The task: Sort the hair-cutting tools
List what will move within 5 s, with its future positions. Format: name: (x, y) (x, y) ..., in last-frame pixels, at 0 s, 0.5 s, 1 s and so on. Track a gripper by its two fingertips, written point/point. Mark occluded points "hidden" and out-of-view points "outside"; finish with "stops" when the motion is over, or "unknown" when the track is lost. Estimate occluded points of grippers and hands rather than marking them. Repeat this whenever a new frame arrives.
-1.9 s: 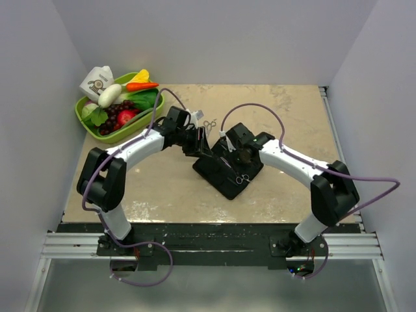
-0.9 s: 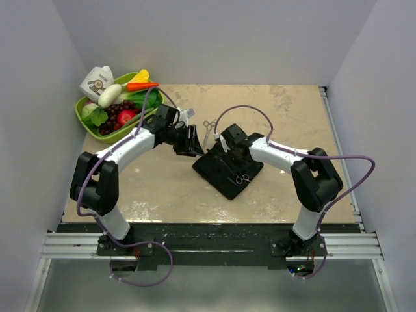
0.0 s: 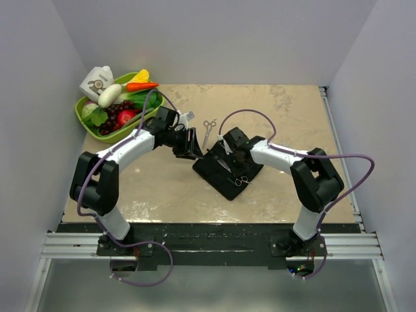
silver thinning scissors: (233, 172) (235, 170) (235, 185) (239, 191) (242, 196) (238, 194) (232, 190) (228, 188) (223, 187) stops
robot's left gripper: (196, 158)/(203, 157) (195, 158)/(203, 157) (190, 155)/(199, 154) (189, 155)/(197, 154) (190, 156)/(198, 156) (190, 159)/(198, 158) (190, 159)/(198, 158) (190, 160)/(198, 159) (190, 159)/(198, 158) (188, 149)/(196, 149) (186, 155)/(194, 157)
robot's right gripper: (234, 176)/(238, 174) (236, 173)/(240, 171) (237, 188)/(241, 186) (242, 195)/(246, 193) (242, 198)/(246, 196) (239, 197)/(243, 195) (233, 191)/(236, 189) (230, 191)/(233, 189) (224, 190)/(227, 189) stops

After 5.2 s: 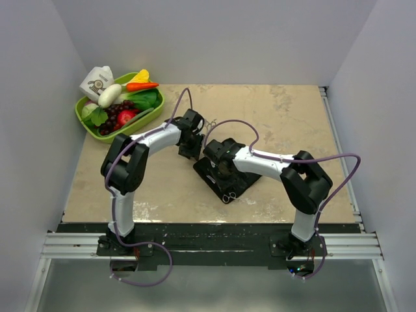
robot's left gripper: (190, 158)/(198, 159) (190, 158)/(198, 159) (190, 158)/(198, 160) (191, 158)/(198, 160) (191, 158)/(198, 160) (191, 158)/(198, 160) (192, 161)/(199, 163) (190, 153)/(198, 155) (179, 148)/(190, 150) (175, 152)/(187, 153) (173, 154)/(185, 155)
robot's right gripper: (222, 191)/(226, 189) (222, 192)/(225, 190) (222, 192)/(225, 190) (219, 188)/(223, 187) (217, 185)/(220, 183) (215, 185)/(221, 181) (214, 170)/(228, 162) (218, 137)/(233, 133) (202, 130)/(215, 127) (201, 132)/(209, 129) (199, 134)/(204, 132)

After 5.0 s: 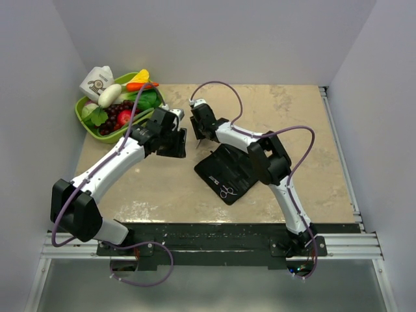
silver thinning scissors: (220, 185) (220, 185) (223, 189) (228, 195) stops
silver cutting scissors: (203, 133) (199, 140) (191, 153) (180, 169) (179, 170) (179, 170) (179, 170) (178, 169) (174, 167) (173, 165) (171, 164)
robot's left gripper: (173, 154)/(185, 155) (172, 155)/(184, 156) (166, 150)/(179, 150) (160, 141)/(174, 141) (154, 120)/(170, 120) (158, 124)/(172, 124) (146, 121)/(162, 120) stops
robot's right gripper: (199, 134)/(204, 132) (198, 137)/(200, 135) (182, 172)/(184, 169) (181, 174)/(184, 167) (184, 163)/(192, 154) (183, 183)/(188, 179) (185, 189)/(191, 186) (186, 177)/(192, 175) (182, 163)/(188, 160) (175, 152)/(183, 150) (169, 156)/(178, 153)

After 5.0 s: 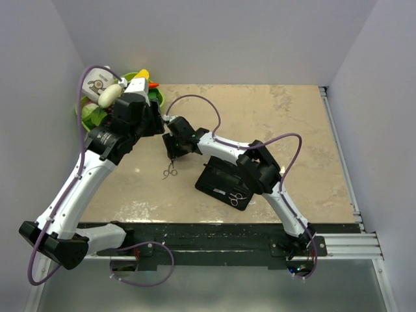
silver cutting scissors: (171, 164) (171, 164) (170, 164) (173, 171) (181, 184) (197, 198) (202, 203) stops
robot's left gripper: (147, 122)/(163, 121) (147, 126)/(163, 125) (146, 130)/(162, 129) (145, 133)/(162, 132) (150, 132)/(166, 131) (156, 123)/(171, 122) (162, 121)/(177, 120) (180, 130)/(193, 130) (197, 134)/(209, 135) (209, 134)/(219, 136) (200, 142)/(211, 143)
robot's right gripper: (170, 157)/(178, 154) (167, 164)/(176, 160) (166, 166)/(174, 163) (167, 171)/(171, 169) (180, 188)/(183, 185) (198, 200)/(200, 198) (203, 199)/(206, 195) (234, 183)/(244, 181) (259, 193)/(272, 196) (261, 196)/(276, 200) (265, 187)/(278, 191)

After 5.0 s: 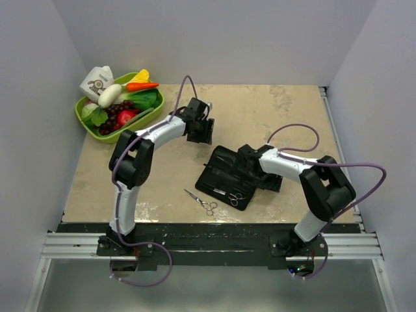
black zip tool case: (229, 178) (229, 178) (227, 176) (222, 166) (222, 164) (223, 166) (223, 166) (222, 166) (215, 164) (212, 159) (206, 157)
silver thinning scissors: (228, 195) (228, 195) (233, 190) (236, 172) (237, 171) (238, 175) (238, 175) (237, 174) (233, 165) (224, 149) (215, 142)
robot's left gripper: (200, 142)/(211, 143) (188, 158)/(199, 160) (188, 170)/(199, 173) (187, 173)/(199, 176) (187, 173)/(198, 176) (182, 153)/(195, 157) (184, 147)/(196, 150) (180, 149)/(191, 151) (176, 159)/(188, 161) (172, 166)/(184, 169) (174, 170)/(185, 173)
robot's right gripper: (265, 187)/(278, 191) (265, 177)/(279, 179) (252, 160)/(265, 161) (221, 136)/(234, 138) (216, 132)/(230, 133) (247, 146)/(264, 148) (257, 175)/(275, 179) (257, 186)/(274, 190) (245, 170)/(262, 173) (232, 146)/(248, 147) (220, 137)/(236, 138)

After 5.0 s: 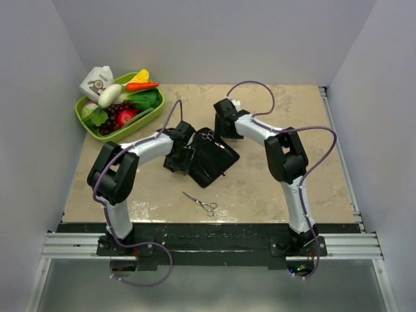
silver cutting scissors: (202, 203) (202, 203) (202, 203) (202, 203) (202, 203) (202, 203) (202, 203) (202, 203) (202, 204) (212, 206) (233, 176)
robot's left gripper: (174, 171)/(186, 174) (178, 171)/(190, 174) (165, 152)/(179, 154) (160, 142)/(178, 143) (152, 138)/(174, 137) (150, 140)/(173, 139) (150, 141)/(172, 140) (151, 143)/(173, 141) (151, 142)/(173, 141) (153, 138)/(175, 137) (159, 133)/(180, 132)
robot's right gripper: (220, 137)/(235, 138) (220, 142)/(238, 141) (216, 156)/(233, 146) (204, 206)/(212, 192) (196, 211)/(202, 198) (195, 208)/(201, 198) (194, 207)/(199, 199) (195, 206)/(199, 199) (197, 203)/(198, 201) (207, 204)/(208, 203) (229, 172)/(230, 170)

